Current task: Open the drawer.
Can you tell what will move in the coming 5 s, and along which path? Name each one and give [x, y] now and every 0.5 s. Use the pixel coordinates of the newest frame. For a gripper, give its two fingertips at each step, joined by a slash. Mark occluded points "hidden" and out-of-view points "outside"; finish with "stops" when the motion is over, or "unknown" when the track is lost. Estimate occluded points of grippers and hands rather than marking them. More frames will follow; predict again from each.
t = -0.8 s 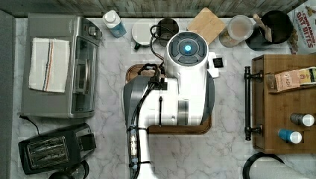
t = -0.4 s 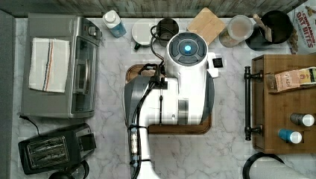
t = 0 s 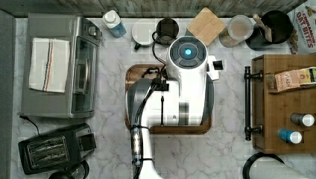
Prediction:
gripper: [192, 92]/[172, 78] [200, 94]/[177, 89] [227, 103]/[204, 100] [256, 106]/[232, 103] [266, 106]/[243, 105] [262, 100]/[239, 99] [266, 92]/[242, 91] [261, 95]/[239, 94] [253, 100]/[232, 99] [252, 101]/[231, 101] [252, 105]/[232, 105]

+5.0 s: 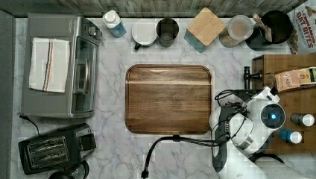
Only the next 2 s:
wooden drawer with black handle: [285, 103] [275, 103] [260, 103] [239, 103] [234, 104]
gripper: [252, 105]/[232, 105] [245, 107]/[226, 105] [224, 107]/[205, 104] [203, 106]/[184, 102] [200, 106]/[181, 102]

